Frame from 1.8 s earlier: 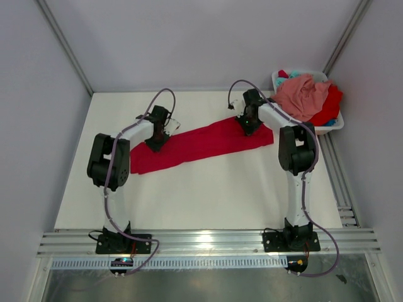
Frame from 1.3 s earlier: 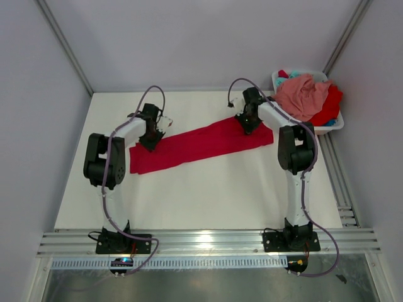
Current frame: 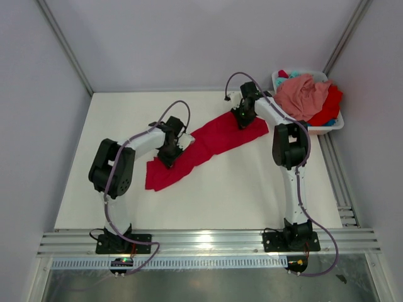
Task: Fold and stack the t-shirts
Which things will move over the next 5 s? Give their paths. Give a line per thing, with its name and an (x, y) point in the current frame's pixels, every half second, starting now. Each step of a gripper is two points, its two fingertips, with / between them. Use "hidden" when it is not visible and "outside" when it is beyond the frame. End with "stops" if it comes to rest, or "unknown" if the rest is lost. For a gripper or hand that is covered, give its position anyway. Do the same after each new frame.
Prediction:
crimson t-shirt: (207, 147) (203, 148) (201, 148) (201, 148) (200, 148) (202, 150) (204, 153) (207, 155) (211, 157) (213, 159) (213, 161)
robot's left gripper: (168, 168)/(168, 168) (156, 170)/(156, 170) (156, 175)/(156, 175) (158, 180)/(158, 180) (159, 181)/(159, 181) (165, 183)/(165, 183) (180, 193)/(180, 193) (191, 199)/(191, 199) (205, 199)/(205, 199) (211, 207)/(211, 207) (214, 209)/(214, 209)
robot's right gripper: (240, 129)/(240, 129) (241, 127)/(241, 127) (240, 126)/(240, 126) (239, 125)/(239, 125) (239, 125)/(239, 125) (236, 121)/(236, 121) (234, 119)/(234, 119) (233, 116)/(233, 116) (231, 116)/(231, 116) (227, 116)/(227, 116) (224, 116)/(224, 116)

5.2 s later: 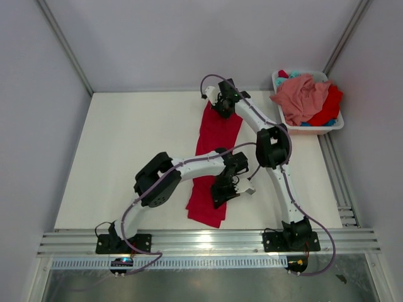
robot's left gripper: (217, 209)/(217, 209) (223, 211)/(223, 211) (225, 212)/(225, 212) (226, 191)/(227, 203) (222, 187)/(225, 198) (213, 196)/(215, 203) (213, 205)/(214, 207) (210, 217)/(211, 217) (208, 212)/(209, 218) (219, 167)/(224, 189) (179, 124)/(195, 142)
robot's right gripper: (222, 116)/(222, 116) (209, 121)/(209, 121) (203, 125)/(203, 125) (209, 113)/(215, 105) (217, 106)/(226, 97) (238, 104)/(252, 95) (237, 115)/(251, 106) (237, 115)/(251, 105) (236, 115)/(249, 106) (239, 126)/(253, 116) (249, 124)/(266, 109)

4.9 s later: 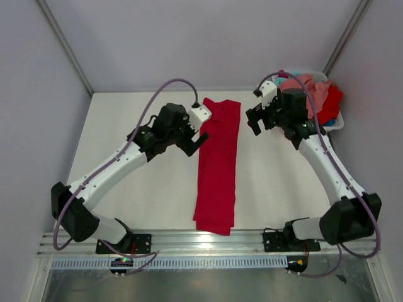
robot's left gripper: (183, 127)/(199, 145) (177, 156)/(185, 177) (180, 187)/(183, 203) (184, 184)/(187, 202) (196, 197)/(195, 217) (195, 216)/(191, 236) (201, 219)/(197, 236) (205, 213)/(202, 230) (205, 214)/(202, 231) (202, 215)/(199, 231) (202, 218)/(199, 235)
robot's right gripper: (248, 123)/(266, 110) (254, 169)/(266, 152) (253, 180)/(263, 162) (248, 183)/(257, 165) (252, 170)/(266, 154) (251, 171)/(265, 156) (251, 172)/(264, 157) (250, 173)/(263, 158) (250, 174)/(263, 159) (252, 193)/(258, 174) (253, 213)/(254, 191)

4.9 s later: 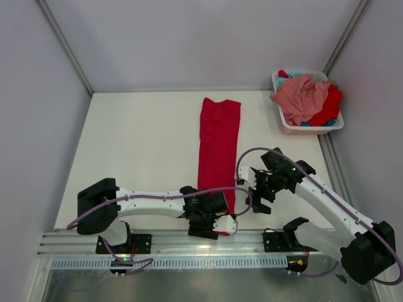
crimson t-shirt: (217, 165) (217, 165) (217, 165) (217, 165) (217, 165) (217, 165) (217, 165) (218, 165) (219, 157) (221, 147) (220, 142)
robot's left gripper: (202, 218)/(199, 235) (200, 216)/(198, 232) (196, 217)/(194, 233) (199, 214)/(198, 229) (200, 214)/(199, 229) (200, 221)/(197, 236) (202, 219)/(200, 232) (204, 223)/(204, 224) (213, 197)/(213, 198) (216, 167)/(216, 167) (213, 149)/(213, 149)
robot's right gripper: (254, 211)/(255, 190) (246, 220)/(244, 199) (245, 221)/(244, 199) (254, 176)/(267, 160) (272, 147)/(292, 139) (270, 149)/(290, 142) (269, 150)/(288, 142) (268, 148)/(288, 140) (265, 150)/(284, 142) (263, 151)/(282, 143) (258, 155)/(275, 145)

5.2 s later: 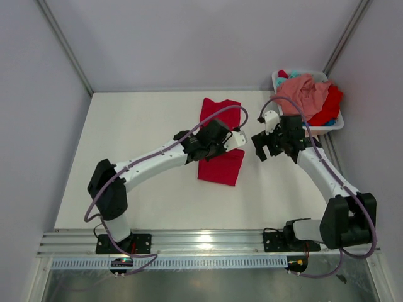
robot's left gripper: (212, 148)/(212, 149) (210, 142)/(210, 142) (210, 142)/(210, 143) (213, 141)/(213, 141) (210, 140)/(210, 140) (210, 142)/(211, 143) (204, 134)/(215, 150) (201, 112)/(216, 128) (198, 146)/(208, 164) (186, 142)/(199, 160) (185, 137)/(199, 154)
robot's right gripper: (257, 153)/(274, 143) (249, 155)/(263, 143) (244, 159)/(256, 147) (244, 162)/(256, 149) (244, 162)/(256, 149) (244, 161)/(257, 148) (244, 162)/(257, 148) (244, 166)/(256, 153) (233, 167)/(242, 153) (217, 160)/(224, 146) (218, 177)/(223, 166)

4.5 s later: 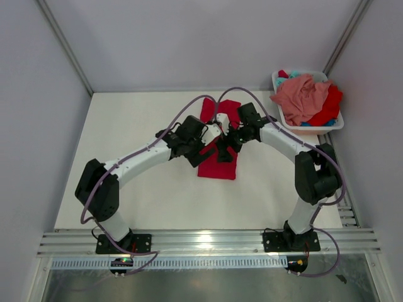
crimson t-shirt: (219, 139) (219, 139) (219, 139) (219, 139) (219, 139) (219, 139) (219, 139) (219, 137) (220, 134) (222, 118) (223, 116)
robot's left gripper: (186, 142)/(199, 159) (185, 137)/(199, 154) (180, 124)/(196, 141) (187, 149)/(199, 166) (202, 165)/(207, 185) (203, 163)/(205, 184) (206, 163)/(207, 184) (215, 166)/(215, 180) (214, 166)/(214, 166) (222, 128)/(222, 128) (227, 109)/(227, 110)
robot's right gripper: (217, 162)/(224, 147) (218, 177)/(223, 165) (216, 174)/(223, 165) (230, 164)/(239, 147) (242, 153)/(258, 139) (250, 151)/(268, 140) (269, 142)/(290, 137) (267, 140)/(288, 135) (265, 139)/(286, 134) (260, 145)/(280, 139) (259, 136)/(279, 129)

